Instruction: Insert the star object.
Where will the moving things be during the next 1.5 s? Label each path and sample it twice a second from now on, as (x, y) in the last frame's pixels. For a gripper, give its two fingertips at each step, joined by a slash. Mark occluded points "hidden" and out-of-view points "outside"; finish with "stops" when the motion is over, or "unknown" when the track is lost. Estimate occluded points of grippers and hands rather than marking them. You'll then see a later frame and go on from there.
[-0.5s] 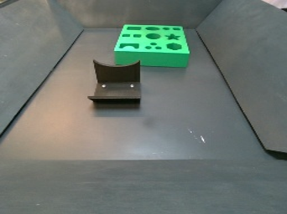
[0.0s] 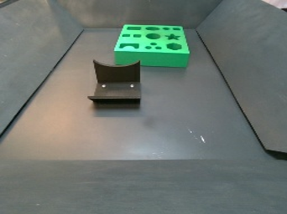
brown star peg: hidden (158, 2) (174, 18) (175, 27)
gripper: outside outside (171, 3)/(183, 5) (172, 14)/(184, 17)

